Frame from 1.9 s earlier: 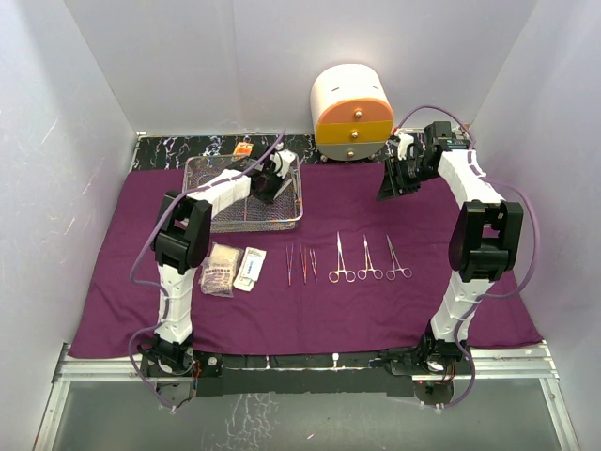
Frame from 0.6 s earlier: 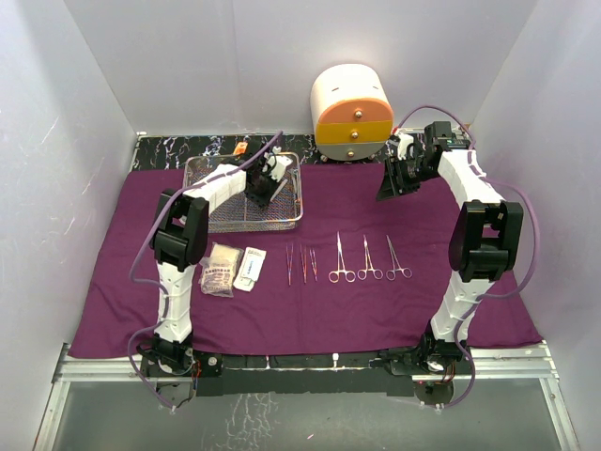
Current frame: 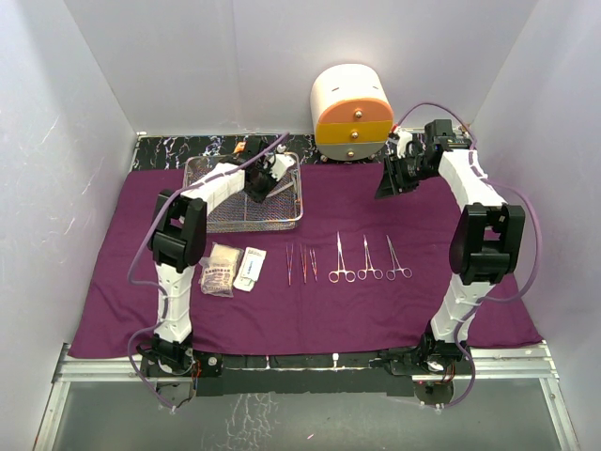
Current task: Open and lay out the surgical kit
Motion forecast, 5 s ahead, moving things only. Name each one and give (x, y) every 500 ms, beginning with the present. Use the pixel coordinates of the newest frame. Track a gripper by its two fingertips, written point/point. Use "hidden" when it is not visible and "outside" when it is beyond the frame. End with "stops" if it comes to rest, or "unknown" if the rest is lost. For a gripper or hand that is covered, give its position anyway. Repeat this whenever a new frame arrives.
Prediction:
flat steel scalpel handle: (281, 189) (287, 187) (301, 197) (316, 220) (319, 231) (351, 230) (398, 240) (428, 250) stops
robot's left gripper: (263, 199)/(264, 200) (255, 175)/(255, 176) (278, 191)/(278, 192) (296, 210)/(295, 211) (298, 214)/(297, 216) (302, 200)/(296, 220) (284, 201)/(282, 224) (283, 200)/(284, 222) (283, 200)/(284, 222) (279, 198)/(281, 221) (263, 175)/(276, 195)
robot's right gripper: (374, 197)/(382, 194) (355, 194)/(363, 190) (330, 183)/(335, 178) (305, 215)/(307, 213) (303, 222)/(303, 222) (327, 220)/(327, 219) (415, 228)/(416, 229) (425, 240)/(426, 240) (425, 241)/(427, 242) (427, 241)/(432, 242) (430, 221)/(438, 222)

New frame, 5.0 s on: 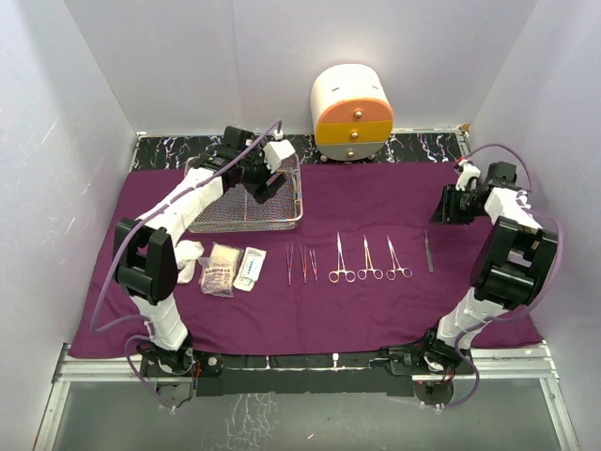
robot's left gripper: (263, 175)/(276, 195) (265, 177)/(284, 187) (270, 180)/(290, 186) (274, 184)/(294, 187) (277, 185)/(298, 189) (279, 185)/(297, 191) (280, 182)/(289, 186) (291, 171)/(293, 171) (300, 174)/(300, 175) stops
robot's right gripper: (430, 221)/(438, 221) (414, 207)/(423, 207) (412, 211)/(419, 211) (409, 213)/(417, 214) (408, 216)/(415, 216) (408, 216)/(414, 217) (406, 219)/(413, 219) stops

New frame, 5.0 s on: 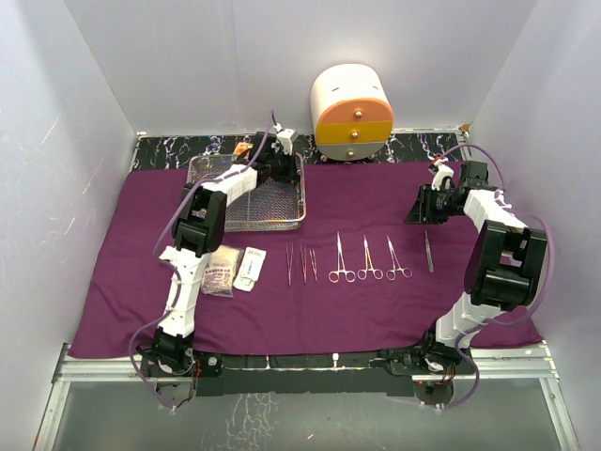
slim steel scalpel handle: (299, 187) (294, 186) (287, 185) (286, 185) (286, 185) hidden hidden hidden hidden (281, 183) (281, 183)
robot's left gripper: (298, 178)/(299, 178) (294, 182)/(295, 182) (292, 186)/(293, 187) (288, 180)/(291, 182) (280, 190)/(288, 192) (283, 193)/(291, 197) (283, 196)/(290, 200) (283, 196)/(288, 199) (282, 196)/(284, 197) (274, 194)/(275, 195) (266, 188)/(267, 188)

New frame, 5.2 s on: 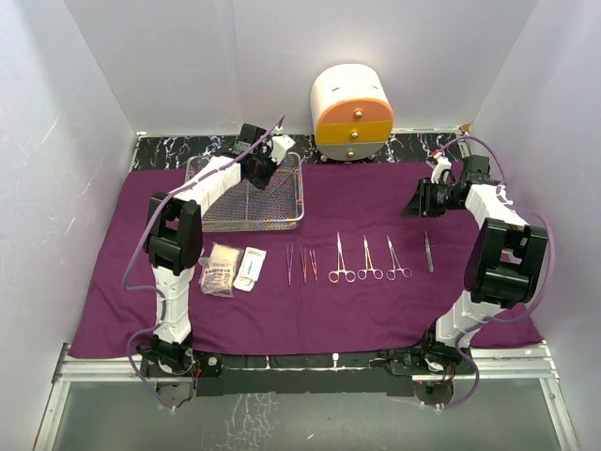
slim steel scalpel handle: (281, 183) (281, 183) (281, 183) (281, 183) (279, 182) (283, 178) (292, 178) (302, 191) (317, 201) (324, 202) (325, 203)
robot's left gripper: (267, 183)/(269, 184) (269, 182)/(277, 188) (270, 192)/(275, 197) (271, 196)/(273, 198) (267, 195)/(267, 195) (259, 174)/(260, 176) (272, 180)/(272, 182) (286, 189)/(285, 191) (301, 184)/(301, 186) (306, 188)/(305, 189) (305, 190)/(304, 191)
robot's right gripper: (401, 213)/(406, 213) (401, 213)/(406, 213) (401, 213)/(406, 213) (400, 214)/(405, 214) (401, 214)/(405, 214) (389, 201)/(394, 200) (358, 188)/(364, 183) (335, 189)/(340, 184) (311, 206)/(315, 201) stops

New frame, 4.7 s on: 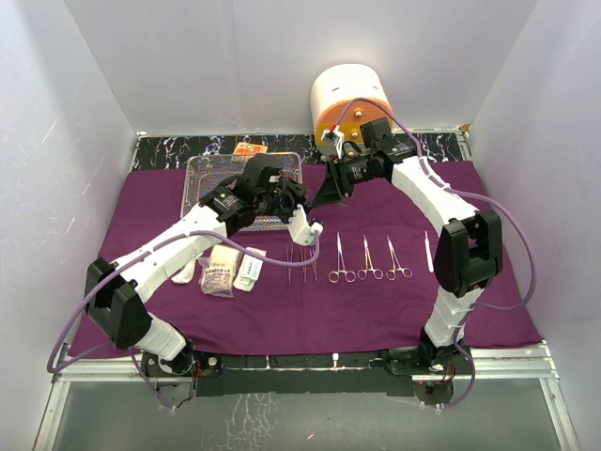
slim steel scalpel handle: (325, 202) (324, 203) (332, 204) (356, 206) (408, 223) (444, 239) (442, 241) (440, 246) (439, 251) stops
robot's left gripper: (306, 188)/(305, 189) (305, 190)/(304, 192) (304, 193)/(303, 195) (304, 181)/(296, 201) (270, 176)/(275, 201) (255, 194)/(265, 216) (259, 184)/(273, 205) (260, 184)/(275, 205) (260, 184)/(275, 205) (256, 183)/(273, 203) (204, 162)/(234, 173)
robot's right gripper: (311, 204)/(313, 201) (311, 204)/(313, 201) (312, 206)/(313, 205) (339, 206)/(340, 205) (417, 229)/(420, 229) (443, 240)/(447, 240) (439, 245)/(443, 245) (437, 248)/(441, 248) (437, 248)/(442, 248) (435, 240)/(444, 240) (414, 184)/(435, 180)

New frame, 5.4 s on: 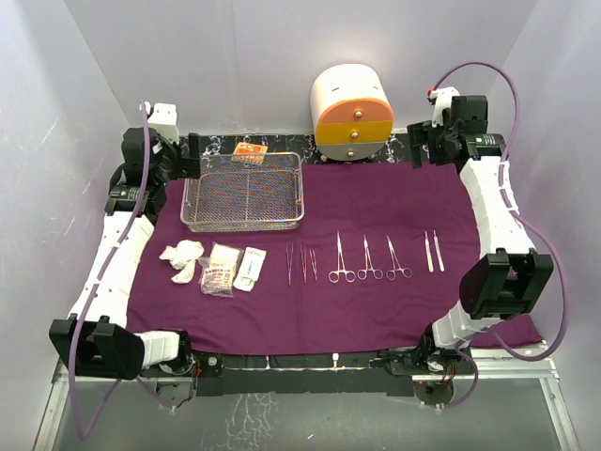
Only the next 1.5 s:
robot's right gripper: (414, 159)/(451, 152) (412, 150)/(451, 144) (401, 150)/(437, 143) (401, 154)/(438, 145)

